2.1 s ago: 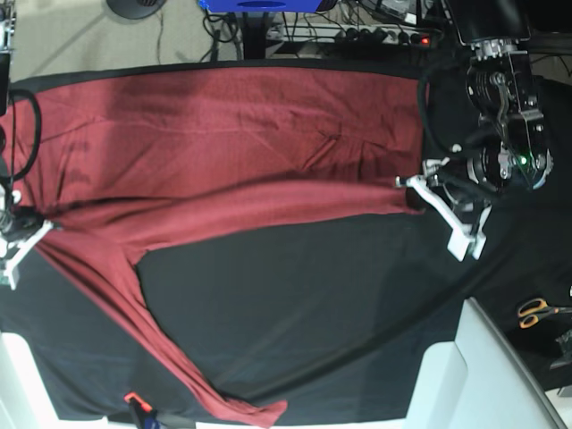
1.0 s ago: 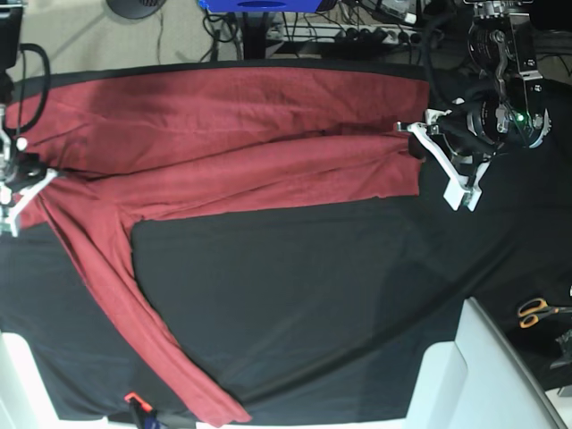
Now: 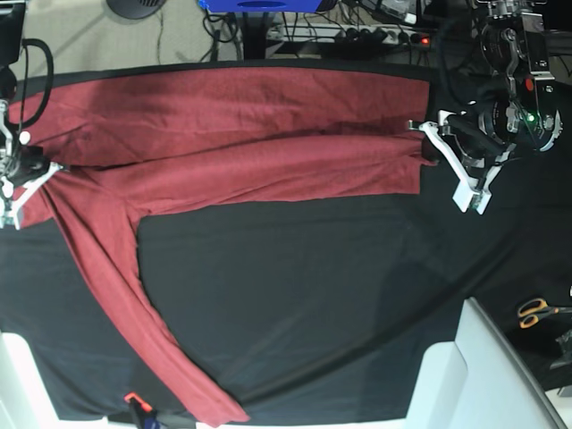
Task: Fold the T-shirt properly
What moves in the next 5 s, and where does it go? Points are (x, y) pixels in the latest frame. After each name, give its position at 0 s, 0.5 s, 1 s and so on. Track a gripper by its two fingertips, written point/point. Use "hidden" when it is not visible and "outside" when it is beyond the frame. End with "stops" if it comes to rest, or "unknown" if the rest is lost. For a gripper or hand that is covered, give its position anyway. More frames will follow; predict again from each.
robot's left gripper: (429, 156)/(427, 156) (427, 140)/(426, 140) (424, 140)/(423, 139) (424, 139)/(422, 139) (423, 139)/(422, 139) (419, 135)/(418, 135) (420, 136)/(411, 135) (480, 163)/(442, 169) (523, 128)/(491, 141) (521, 131)/(489, 144) (513, 128)/(484, 143)
robot's right gripper: (36, 181)/(35, 181) (36, 179)/(36, 178) (38, 166)/(37, 166) (37, 169)/(36, 169) (22, 206)/(2, 198) (65, 268)/(43, 264) (67, 277)/(45, 274) (83, 296)/(62, 294) (85, 265)/(65, 263) (78, 265)/(77, 265) (92, 255)/(92, 255)

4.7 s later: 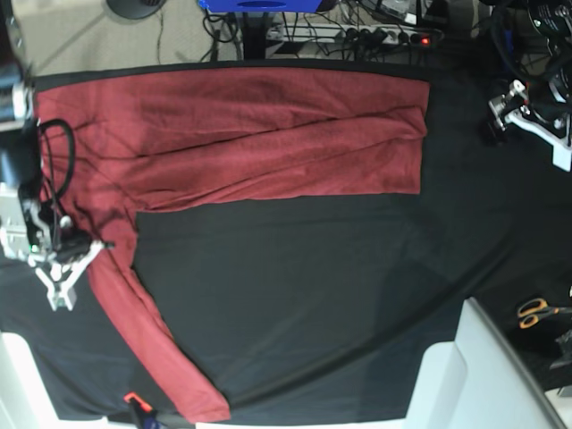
red long-sleeved shirt: (201, 165) (204, 158) (203, 156) (203, 152) (203, 151) (203, 151) (203, 151) (203, 151) (203, 148) (206, 144) (209, 141)
robot's left gripper: (518, 127)/(488, 141) (498, 139)/(466, 152) (493, 145)/(462, 158) (492, 139)/(461, 153) (492, 139)/(462, 152) (492, 139)/(461, 153) (494, 135)/(464, 149) (497, 132)/(466, 145) (504, 135)/(474, 148) (510, 138)/(479, 151) (510, 139)/(480, 151)
robot's right gripper: (88, 266)/(87, 266) (98, 242)/(97, 242) (103, 192)/(103, 192) (119, 148)/(118, 148) (127, 140)/(126, 140) (138, 190)/(111, 194) (131, 277)/(110, 272) (125, 266)/(125, 266) (155, 252)/(154, 252) (223, 162)/(222, 162) (249, 141)/(249, 141)

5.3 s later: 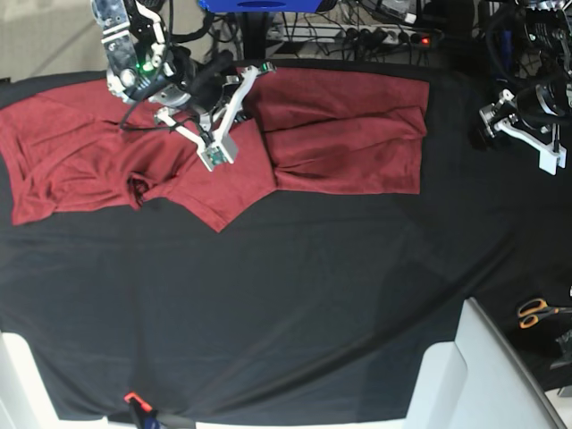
robot's left gripper: (507, 131)/(478, 146) (507, 132)/(478, 147) (505, 131)/(474, 141) (523, 87)/(490, 84) (514, 78)/(479, 75) (515, 84)/(480, 80) (515, 92)/(480, 89) (517, 92)/(482, 89) stops
robot's right gripper: (251, 121)/(250, 122) (254, 114)/(246, 116) (243, 204)/(218, 214) (210, 215)/(188, 221) (197, 221)/(196, 221) (217, 206)/(216, 206) (288, 131)/(287, 132) (350, 138)/(349, 139) (386, 120)/(385, 121) (406, 131)/(405, 132) (396, 145)/(395, 146)

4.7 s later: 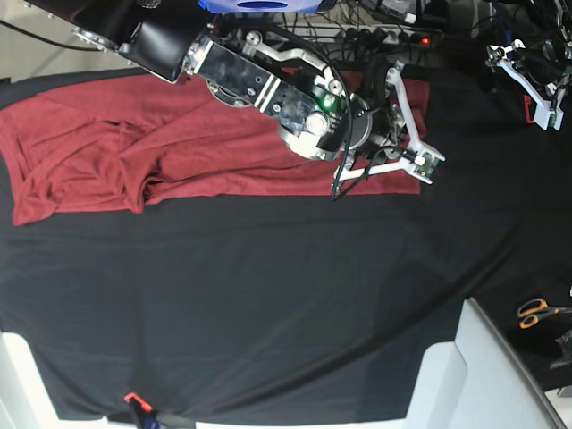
robot's left gripper: (521, 91)/(486, 88) (521, 91)/(486, 88) (521, 93)/(486, 90) (522, 97)/(486, 93) (525, 100)/(490, 96) (525, 100)/(490, 97) (525, 101)/(490, 98) (524, 101)/(489, 97) (524, 101)/(489, 97) (524, 103)/(489, 99) (525, 106)/(489, 103)
robot's right gripper: (403, 136)/(403, 136) (390, 145)/(390, 146) (378, 184)/(349, 213) (164, 220)/(163, 220) (160, 219)/(131, 216) (152, 201)/(130, 199) (127, 192)/(126, 192) (127, 178)/(126, 178) (128, 158)/(127, 158) (132, 141)/(131, 141) (146, 134)/(144, 134)

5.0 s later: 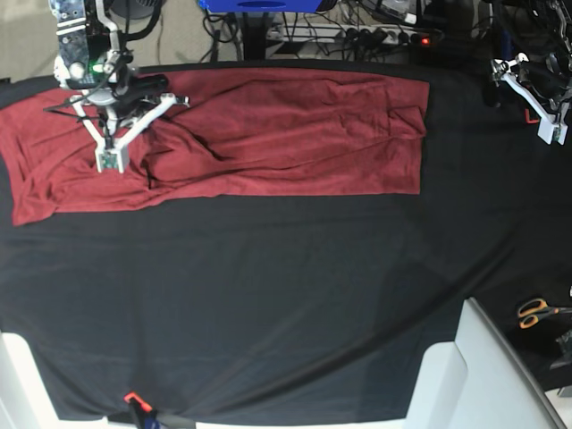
red long-sleeved shirt: (209, 137) (209, 137) (209, 137) (209, 137) (209, 137) (209, 138) (234, 137) (249, 136) (216, 139) (206, 139) (203, 139)
robot's left gripper: (525, 106)/(489, 103) (523, 109)/(488, 106) (503, 115)/(466, 119) (454, 136)/(418, 138) (413, 144)/(377, 144) (385, 140)/(378, 140) (430, 145)/(428, 145) (434, 133)/(431, 131) (334, 142)/(330, 140) (289, 158)/(285, 156) (268, 160)/(264, 158)
robot's right gripper: (146, 134)/(144, 134) (172, 124)/(146, 123) (147, 150)/(110, 147) (149, 142)/(113, 139) stops

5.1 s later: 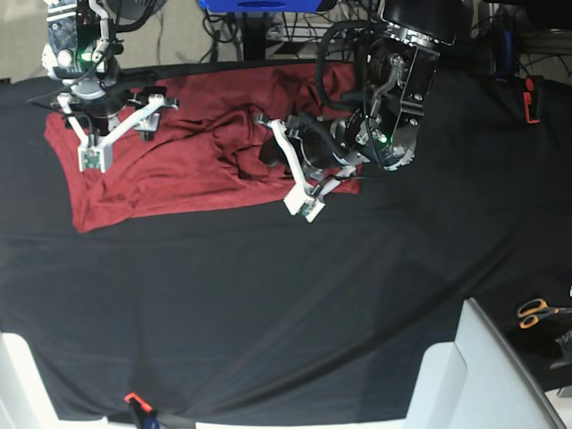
robot's left gripper: (267, 161)/(264, 159) (261, 162)/(257, 160) (222, 150)/(214, 143) (225, 177)/(189, 147) (403, 221)/(388, 219) (561, 106)/(561, 106) (549, 104)/(549, 104) (531, 117)/(531, 117) (527, 112)/(527, 112) stops
robot's right gripper: (147, 143)/(111, 139) (147, 144)/(111, 140) (147, 145)/(111, 141) (147, 145)/(111, 141) (190, 135)/(176, 140) (315, 155)/(314, 156) (286, 157)/(286, 157) (268, 135)/(267, 135) (232, 128)/(231, 128) (275, 134)/(275, 134) (252, 119)/(251, 119)

